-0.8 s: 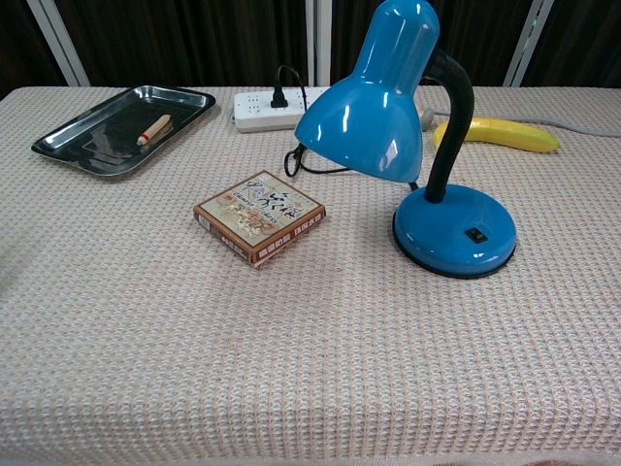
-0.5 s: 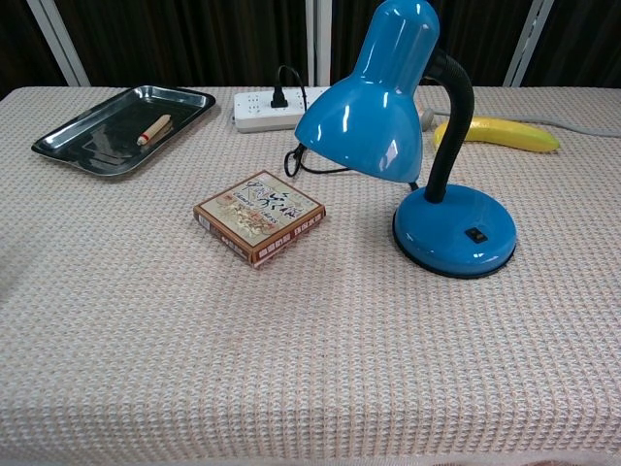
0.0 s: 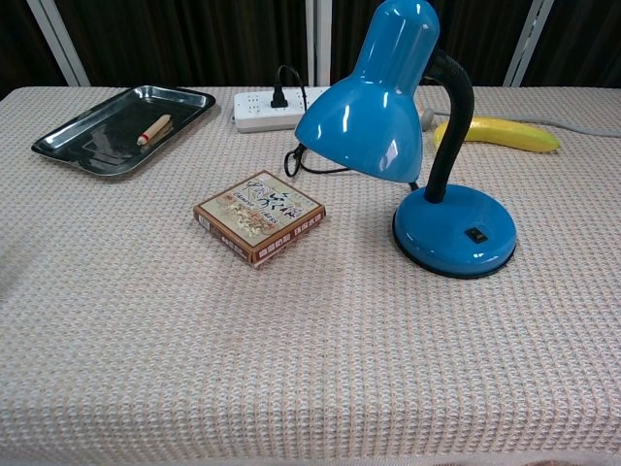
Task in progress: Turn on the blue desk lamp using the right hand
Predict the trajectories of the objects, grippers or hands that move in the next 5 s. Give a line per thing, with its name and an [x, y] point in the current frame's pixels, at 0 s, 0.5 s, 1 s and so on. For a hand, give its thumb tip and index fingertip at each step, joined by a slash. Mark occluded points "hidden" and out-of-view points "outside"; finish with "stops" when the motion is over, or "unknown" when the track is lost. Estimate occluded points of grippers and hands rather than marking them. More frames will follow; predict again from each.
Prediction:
blue desk lamp: [408, 139] [408, 139] [408, 139] [408, 139] [408, 139] [408, 139] [408, 139] [415, 141] [423, 144] [428, 146] [429, 146]
right robot hand: outside outside outside outside [559, 263]/[489, 230] [532, 267]/[465, 234] [534, 270]/[466, 232] [542, 275]/[473, 234] [547, 283]/[479, 238] [555, 288]/[486, 240] [571, 270]/[505, 220]

